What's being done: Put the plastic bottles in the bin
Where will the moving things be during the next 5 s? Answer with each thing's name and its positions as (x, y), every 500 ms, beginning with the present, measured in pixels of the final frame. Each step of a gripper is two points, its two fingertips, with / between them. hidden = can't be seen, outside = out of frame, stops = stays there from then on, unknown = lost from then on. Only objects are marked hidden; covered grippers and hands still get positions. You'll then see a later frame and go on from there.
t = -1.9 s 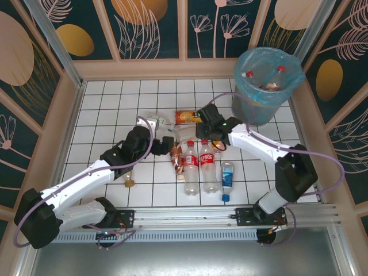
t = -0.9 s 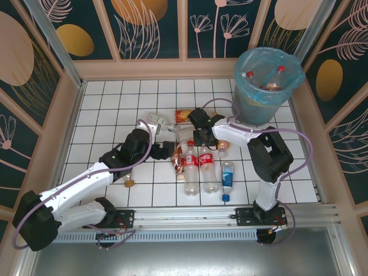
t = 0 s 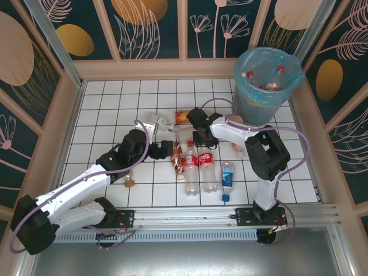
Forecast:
clear Coca-Cola bottle with red label: (208, 168) (210, 148) (235, 106) (259, 66) hidden (268, 66) (268, 77) (269, 85) (269, 86) hidden hidden
robot's left gripper: (153, 137)/(171, 140) (155, 125)/(174, 130) (172, 106)/(190, 113) (185, 99)/(201, 108) (184, 103)/(200, 114) stops
robot's right gripper: (201, 143)/(206, 142) (204, 116)/(210, 115) (246, 41)/(255, 41) (275, 33)/(284, 35) (276, 27)/(284, 29) (272, 31)/(279, 33) (271, 52)/(278, 53) (269, 63)/(276, 65) (265, 70)/(276, 72) (265, 73)/(273, 74) (268, 71)/(274, 72)

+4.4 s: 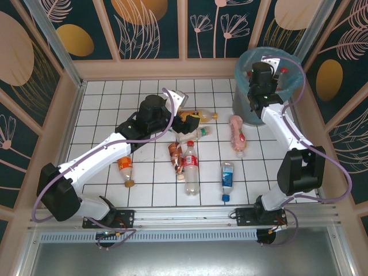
robot's left gripper: (183, 105)/(199, 116) (183, 105)/(199, 116) (183, 105)/(199, 115) (183, 105)/(199, 115) (183, 105)/(199, 116) (183, 105)/(199, 116) (183, 105)/(199, 115) (171, 110)/(189, 117) (158, 143)/(175, 146) stops
robot's right gripper: (265, 72)/(274, 74) (266, 72)/(273, 74) (271, 69)/(277, 71) (269, 74)/(275, 75) (266, 73)/(277, 75) (267, 58)/(281, 61) (250, 67)/(262, 69) (212, 100)/(223, 100) (191, 138)/(201, 139) (188, 145)/(196, 145) (189, 144)/(194, 144)

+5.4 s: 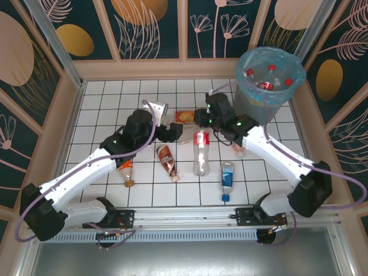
clear cola bottle with red cap: (201, 150) (228, 95) hidden hidden (262, 76) hidden hidden hidden hidden hidden (256, 77)
robot's left gripper: (163, 117)/(181, 122) (185, 95)/(202, 103) (183, 108)/(200, 116) stops
robot's right gripper: (197, 113)/(203, 113) (270, 30)/(279, 32) (261, 22)/(269, 24) (275, 23)/(283, 24) (265, 48)/(273, 49) (265, 50)/(275, 52) (258, 15)/(259, 15) (255, 50)/(260, 52) (258, 62)/(266, 65) (257, 64)/(265, 67) (259, 76)/(265, 77)

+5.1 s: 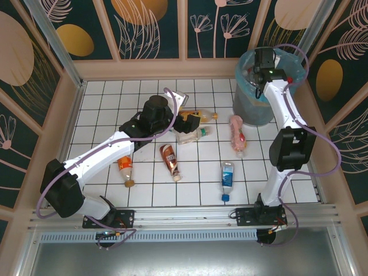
pink bottle with white cap: (237, 136) (237, 136) (237, 136) (237, 136) (237, 136) (237, 136) (237, 136) (237, 136) (233, 134) (216, 129) (212, 141)
brown coffee bottle: (170, 162) (170, 162) (170, 162) (170, 162) (170, 162) (170, 162) (170, 162) (170, 162) (168, 163) (165, 171) (172, 193)
clear bottle with green neck band: (192, 134) (192, 134) (192, 134) (192, 134) (192, 134) (192, 134) (192, 134) (192, 134) (189, 135) (177, 138) (175, 139)
robot's left gripper: (183, 107)/(200, 116) (183, 107)/(200, 116) (183, 107)/(200, 116) (181, 106)/(199, 115) (175, 100)/(193, 109) (183, 105)/(199, 114) (189, 113)/(204, 121) (189, 113)/(204, 121) (188, 113)/(203, 120) (167, 101)/(185, 118) (161, 99)/(181, 114)
robot's right gripper: (260, 76)/(265, 77) (256, 76)/(260, 78) (260, 78)/(264, 79) (253, 68)/(267, 72) (239, 85)/(254, 88) (228, 148)/(239, 152) (237, 156)/(246, 162) (236, 152)/(244, 157) (237, 154)/(241, 156) (237, 145)/(237, 145) (217, 137)/(226, 138)

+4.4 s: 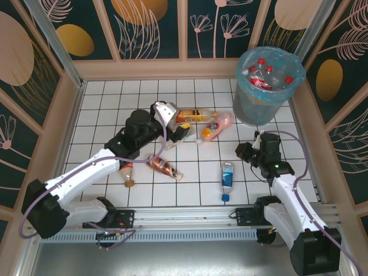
clear cola bottle with red cap: (258, 76) (258, 76) (258, 76) (258, 76) (258, 76) (258, 76) (258, 76) (258, 76) (257, 77) (251, 77) (250, 76)
pink bottle with white cap: (216, 127) (213, 139) (211, 142) (207, 138) (203, 134) (203, 133) (223, 97) (268, 56) (277, 55) hidden (275, 80)
brown coffee bottle: (164, 167) (171, 189) (185, 203) (205, 208) (217, 207) stops
robot's left gripper: (171, 105)/(188, 121) (162, 98)/(181, 114) (162, 101)/(182, 114) (162, 102)/(182, 114) (162, 102)/(182, 114) (162, 102)/(182, 114) (164, 103)/(184, 115) stops
robot's right gripper: (237, 147)/(238, 147) (221, 140)/(229, 142) (206, 135)/(218, 135) (198, 133)/(209, 132) (193, 129)/(205, 128) (194, 134)/(206, 132) (204, 111)/(214, 109) (266, 52)/(278, 56) (266, 58)/(283, 63) (269, 59)/(283, 62) (251, 63)/(266, 65)

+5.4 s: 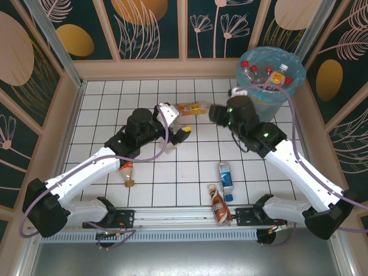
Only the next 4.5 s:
brown coffee bottle: (220, 206) (220, 206) (215, 205) (211, 203) (209, 202) hidden hidden (252, 76) stops
robot's left gripper: (175, 108)/(190, 125) (182, 137)/(186, 162) (182, 151)/(180, 176) (180, 149)/(179, 174) (181, 132)/(187, 157) (190, 102)/(204, 121) (207, 80)/(223, 92) (210, 86)/(225, 97) (199, 96)/(215, 106) (189, 104)/(205, 116)
robot's right gripper: (214, 108)/(228, 108) (203, 178)/(216, 176) (202, 192)/(214, 189) (202, 196)/(210, 193) (199, 149)/(207, 148) (267, 50)/(277, 53) (276, 47)/(284, 50) (265, 51)/(279, 55) (257, 64)/(265, 67) (225, 85)/(241, 88)

